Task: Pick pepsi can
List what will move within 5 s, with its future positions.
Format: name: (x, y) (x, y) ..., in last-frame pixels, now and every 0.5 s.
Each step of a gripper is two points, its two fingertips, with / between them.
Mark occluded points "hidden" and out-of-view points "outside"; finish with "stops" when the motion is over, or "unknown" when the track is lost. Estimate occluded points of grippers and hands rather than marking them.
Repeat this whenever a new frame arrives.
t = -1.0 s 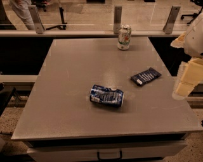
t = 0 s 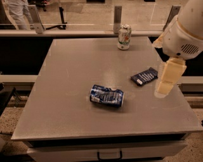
blue pepsi can: (107, 96) (107, 96) (107, 96) (107, 96) (107, 96) (107, 96) (107, 96) (108, 94) (109, 88) (111, 78) (114, 68)
robot gripper: (160, 95)/(155, 45) (138, 100)/(132, 52) (123, 107)/(117, 60) (117, 115)/(111, 69) (114, 117)/(109, 72) (113, 115)/(109, 77) (111, 107)/(111, 85) (113, 103)/(112, 84) (115, 97)/(113, 78) (117, 87)/(116, 68) (120, 78)/(118, 58)

